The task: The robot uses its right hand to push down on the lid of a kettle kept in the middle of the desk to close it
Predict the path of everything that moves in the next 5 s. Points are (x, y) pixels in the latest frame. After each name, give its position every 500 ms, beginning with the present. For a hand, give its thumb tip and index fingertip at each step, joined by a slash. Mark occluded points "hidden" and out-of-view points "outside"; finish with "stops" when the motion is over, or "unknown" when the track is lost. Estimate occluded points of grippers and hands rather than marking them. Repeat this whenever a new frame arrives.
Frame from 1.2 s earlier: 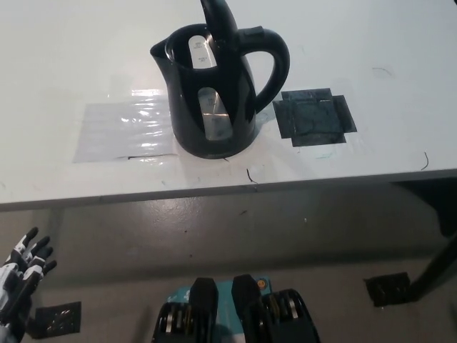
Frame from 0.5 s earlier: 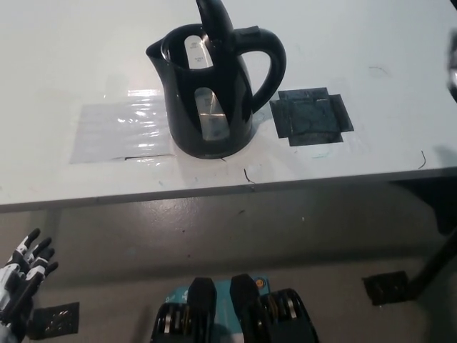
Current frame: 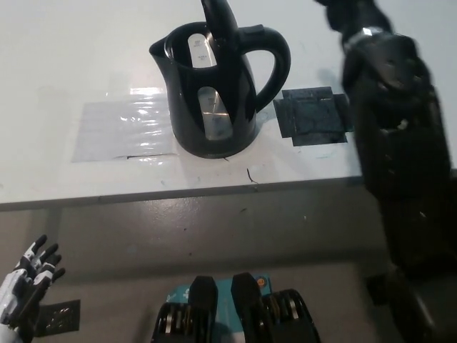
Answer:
black kettle lid: (219, 12) (211, 13) (213, 12) (204, 24) (196, 38) (198, 42) (198, 42) (194, 41) (194, 42) (194, 43) (190, 45)
left robot hand: (64, 271)/(45, 237) (79, 276)/(61, 242) (91, 295)/(77, 260) (91, 298)/(77, 262) (99, 298)/(86, 262) (105, 294)/(92, 258) (106, 291)/(93, 256) (104, 294)/(91, 258) (103, 294)/(90, 259) (94, 286)/(81, 251) (70, 266)/(52, 231)
right robot hand: outside outside outside outside (148, 0)/(175, 0) (132, 15)/(158, 0) (117, 29)/(141, 0) outside (216, 54)/(267, 26) (319, 165)/(353, 101) (393, 243)/(422, 193)

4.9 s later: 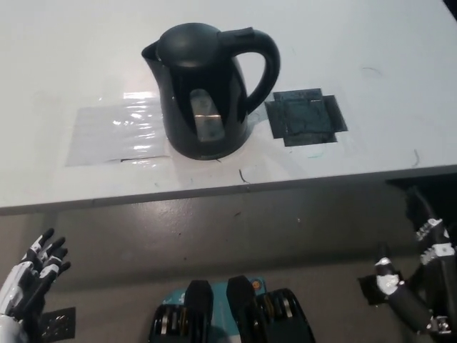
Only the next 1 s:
right robot hand: (382, 244)/(413, 188) (415, 226)/(446, 186) (426, 218)/(456, 182)

